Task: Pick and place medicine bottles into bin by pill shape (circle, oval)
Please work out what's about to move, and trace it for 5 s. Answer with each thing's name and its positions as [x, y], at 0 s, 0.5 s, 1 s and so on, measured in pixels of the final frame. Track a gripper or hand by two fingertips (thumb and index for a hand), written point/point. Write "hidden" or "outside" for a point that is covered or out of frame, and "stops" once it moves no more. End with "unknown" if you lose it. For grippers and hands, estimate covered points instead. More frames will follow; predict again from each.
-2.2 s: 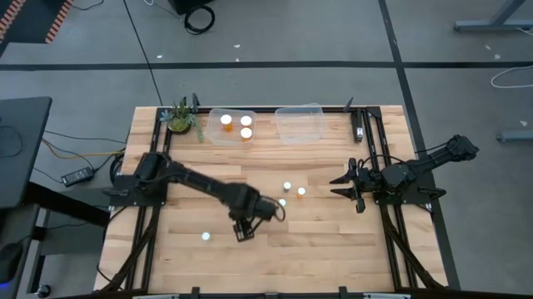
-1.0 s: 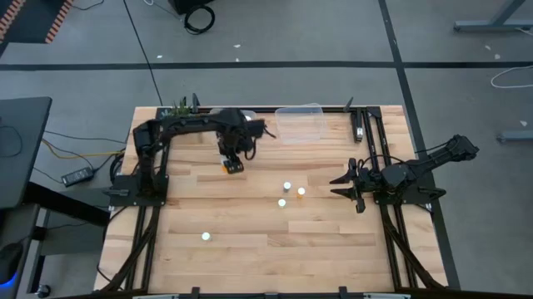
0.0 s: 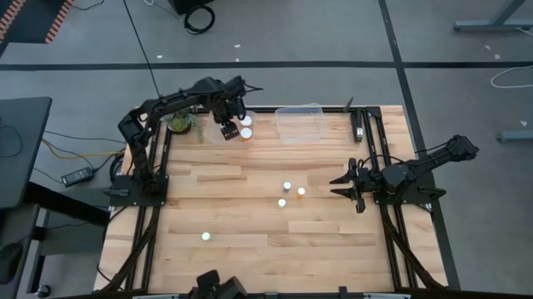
robot's left gripper: [227, 124]/[231, 133] [227, 126]/[232, 135] [228, 125]/[232, 135] [231, 127]/[235, 136] [249, 143]/[251, 152] [230, 188]/[231, 196] [206, 222]/[207, 229] [194, 239]/[197, 246] [200, 237]/[206, 248] [205, 236]/[208, 243] [215, 232]/[217, 238]

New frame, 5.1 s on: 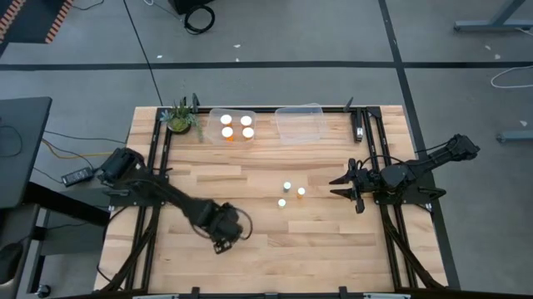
hand on the left: outside outside outside outside [276, 288]/[280, 272] [285, 290]/[290, 273] [277, 292]/[283, 277] [273, 296]/[277, 283] [273, 297]/[277, 286] [267, 294]/[271, 280] [259, 292]/[263, 277]
robot's left gripper: [219, 227]/[221, 233] [242, 196]/[243, 202] [265, 157]/[266, 162] [287, 126]/[288, 131] [294, 112]/[294, 117] [303, 107]/[304, 112] [293, 114]/[294, 119] [291, 122]/[292, 127] [291, 129]/[293, 134] [286, 119]/[287, 124] [275, 123]/[276, 128]

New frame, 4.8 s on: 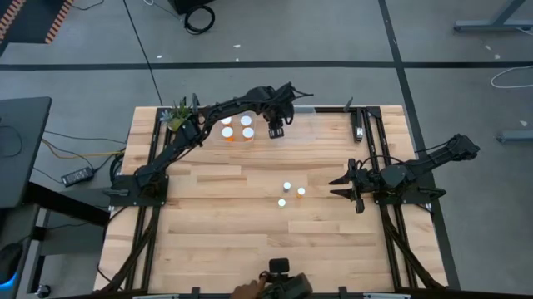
robot's left gripper: [278, 121]/[279, 126] [270, 126]/[271, 131] [270, 126]/[270, 133] [270, 123]/[271, 131] [284, 135]/[284, 144] [286, 169]/[285, 180] [288, 173]/[288, 187] [286, 178]/[286, 193] [288, 181]/[288, 192] [290, 175]/[290, 181] [295, 139]/[297, 145]

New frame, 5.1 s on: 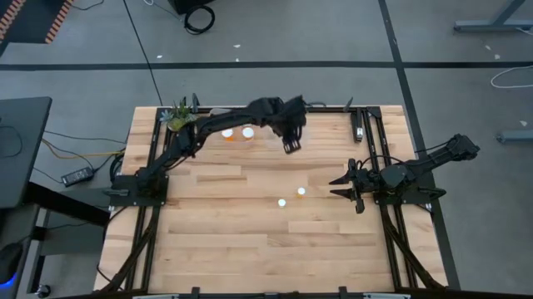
hand on the left: outside outside outside outside [263, 287]/[272, 274] [265, 284]/[276, 270] [268, 286]/[279, 272] [270, 288]/[281, 274] [269, 289]/[279, 274] [266, 292]/[273, 276] [269, 297]/[273, 287]
robot's left gripper: [292, 134]/[294, 139] [289, 121]/[292, 126] [285, 124]/[287, 129] [285, 116]/[287, 121] [284, 119]/[284, 124] [284, 120]/[281, 125] [287, 122]/[285, 128] [289, 123]/[286, 129] [289, 123]/[286, 130] [285, 121]/[283, 127] [284, 122]/[283, 126]

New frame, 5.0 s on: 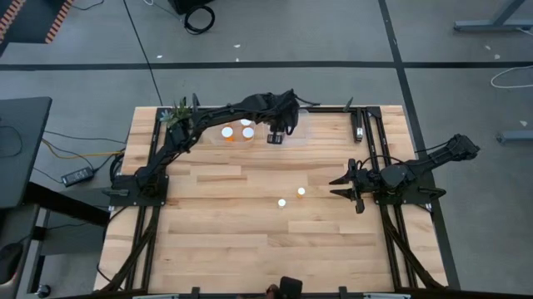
robot's left gripper: [284, 122]/[283, 126] [271, 137]/[271, 138] [254, 174]/[254, 174] [246, 185]/[246, 185] [239, 191]/[239, 192] [231, 201]/[231, 201] [222, 203]/[222, 203] [215, 200]/[215, 200] [210, 193]/[210, 194] [209, 188]/[209, 188] [207, 186]/[207, 187]
robot's right gripper: [330, 191]/[329, 184] [330, 191]/[329, 184] [330, 191]/[329, 184] [330, 191]/[329, 184] [330, 191]/[329, 184] [330, 191]/[329, 183] [331, 190]/[329, 183] [326, 190]/[324, 182] [315, 165]/[317, 159] [308, 144]/[312, 139] [289, 135]/[291, 129]

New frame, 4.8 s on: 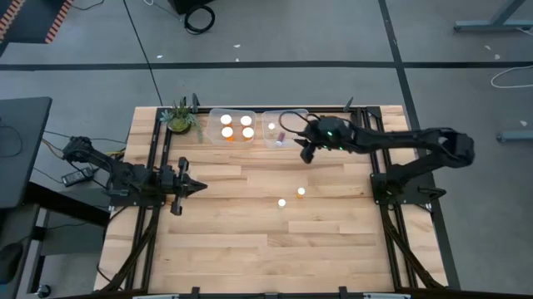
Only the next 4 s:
hand on the right: outside outside [315, 297]/[313, 287] [313, 296]/[310, 282] [310, 294]/[306, 277] [307, 293]/[302, 276] [306, 294]/[309, 282] outside outside
robot's right gripper: [294, 141]/[297, 135] [283, 131]/[284, 124] [285, 136]/[283, 129] [281, 132]/[279, 126] [282, 134]/[280, 128] [284, 137]/[280, 129] [280, 134]/[279, 126] [277, 136]/[279, 129] [274, 141]/[277, 133]

